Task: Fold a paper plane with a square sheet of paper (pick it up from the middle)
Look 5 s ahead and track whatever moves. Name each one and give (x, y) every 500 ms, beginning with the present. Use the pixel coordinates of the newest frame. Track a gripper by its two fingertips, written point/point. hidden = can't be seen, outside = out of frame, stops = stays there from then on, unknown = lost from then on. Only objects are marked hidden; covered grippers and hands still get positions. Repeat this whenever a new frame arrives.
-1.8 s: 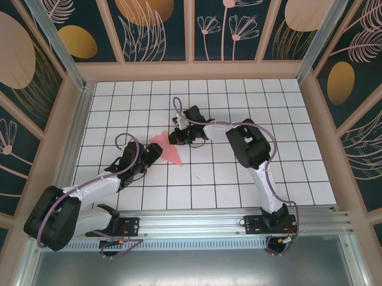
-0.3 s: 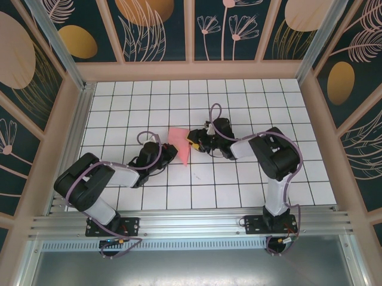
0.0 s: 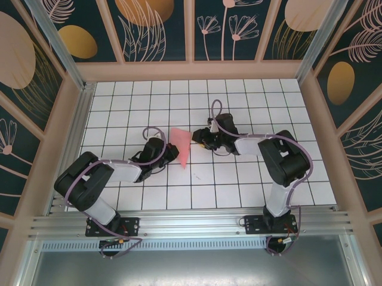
robot's left gripper: (177, 150)/(177, 150) (176, 153)/(176, 153) (176, 154)/(176, 154) (176, 154)/(179, 153) (175, 158)/(178, 157) (175, 161)/(178, 159) (174, 163)/(177, 161) (175, 162)/(175, 162) (176, 160)/(176, 160) (177, 160)/(177, 160) (177, 160)/(179, 160)
robot's right gripper: (192, 138)/(196, 141) (183, 142)/(185, 142) (181, 143)/(182, 143) (180, 142)/(182, 143) (181, 141)/(182, 142) (181, 141)/(182, 141) (181, 141)/(182, 141) (179, 138)/(183, 140) (185, 139)/(187, 139) (187, 143)/(189, 143) (188, 142)/(189, 143)

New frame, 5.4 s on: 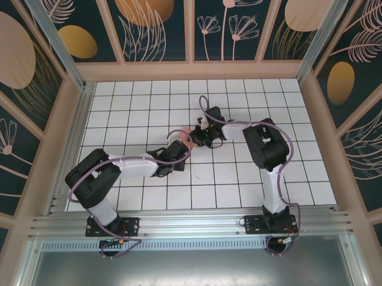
pink folded paper: (184, 143) (187, 140) (187, 140) (187, 142) (188, 144) (189, 144) (188, 145) (189, 146) (190, 147) (192, 147) (194, 147)
robot's left gripper: (178, 160)/(178, 160) (175, 158)/(175, 158) (175, 157)/(175, 157) (175, 157)/(175, 157) (175, 157)/(175, 157) (175, 157)/(175, 157) (175, 157)/(175, 157) (172, 156)/(180, 160) (174, 151)/(185, 152) (178, 153)/(183, 151) (181, 155)/(185, 153)
robot's right gripper: (188, 142)/(189, 142) (192, 133)/(198, 139) (182, 130)/(190, 139) (175, 136)/(184, 144) (180, 136)/(184, 141) (182, 136)/(186, 140) (185, 141)/(185, 141) (187, 142)/(187, 142) (189, 145)/(189, 145) (192, 143)/(192, 143) (194, 143)/(194, 143)

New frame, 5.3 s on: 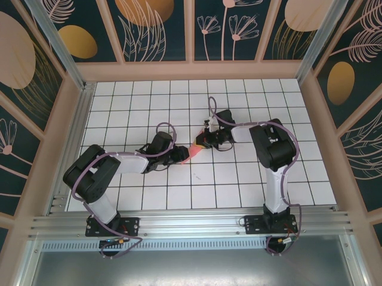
pink folded paper: (195, 147) (196, 146) (196, 145) (199, 143) (202, 142) (202, 143) stops
robot's left gripper: (182, 156)/(188, 154) (184, 156)/(188, 155) (186, 157)/(187, 157) (188, 157)/(188, 157) (188, 157)/(188, 157) (184, 155)/(193, 159) (184, 148)/(197, 151) (192, 152)/(195, 152) (197, 152)/(198, 152) (196, 152)/(197, 152) (198, 147)/(200, 147)
robot's right gripper: (195, 144)/(195, 144) (195, 144)/(195, 144) (194, 144)/(195, 144) (194, 140)/(197, 142) (199, 141)/(199, 141) (202, 143)/(202, 143) stops

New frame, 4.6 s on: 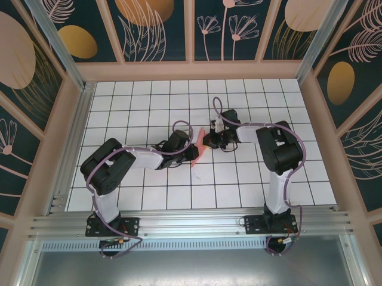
robot's left gripper: (195, 152)/(197, 152) (198, 147)/(200, 146) (197, 150)/(199, 150) (197, 151)/(199, 151) (197, 152)/(199, 152) (197, 153)/(199, 153) (198, 153)/(198, 153) (198, 153)/(198, 153) (196, 151)/(200, 150) (189, 158)/(196, 157) (191, 159)/(194, 159)
robot's right gripper: (202, 145)/(202, 145) (202, 145)/(202, 145) (202, 145)/(202, 145) (202, 145)/(202, 145) (202, 145)/(202, 145) (203, 146)/(204, 146) (206, 139)/(209, 140) (202, 146)/(202, 146) stops

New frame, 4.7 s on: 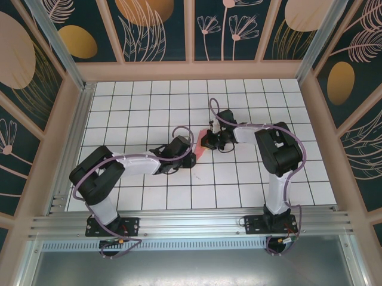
robot's left gripper: (188, 159)/(193, 159) (191, 159)/(193, 159) (190, 161)/(193, 161) (190, 160)/(193, 161) (188, 159)/(192, 160) (189, 160)/(190, 160) (188, 161)/(190, 162) (189, 162)/(190, 162) (187, 149)/(194, 150) (192, 154)/(192, 154) (194, 155)/(194, 155)

